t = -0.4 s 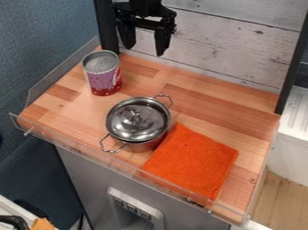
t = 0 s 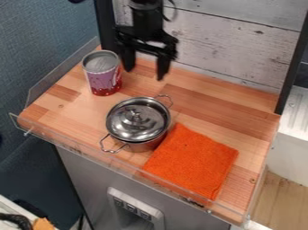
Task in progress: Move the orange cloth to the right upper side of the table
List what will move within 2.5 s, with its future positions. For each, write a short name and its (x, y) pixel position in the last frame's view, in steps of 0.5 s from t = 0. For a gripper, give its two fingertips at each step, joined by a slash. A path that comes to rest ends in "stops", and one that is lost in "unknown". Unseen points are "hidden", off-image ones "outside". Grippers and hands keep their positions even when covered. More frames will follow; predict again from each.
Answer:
orange cloth: (191, 162) (191, 162) (190, 162) (194, 158) (213, 138) (228, 116)
robot gripper: (128, 72)/(160, 80) (165, 112)/(199, 133) (167, 141)/(202, 165) (167, 158)/(201, 182) (192, 139)/(224, 158) (209, 108)/(240, 123)

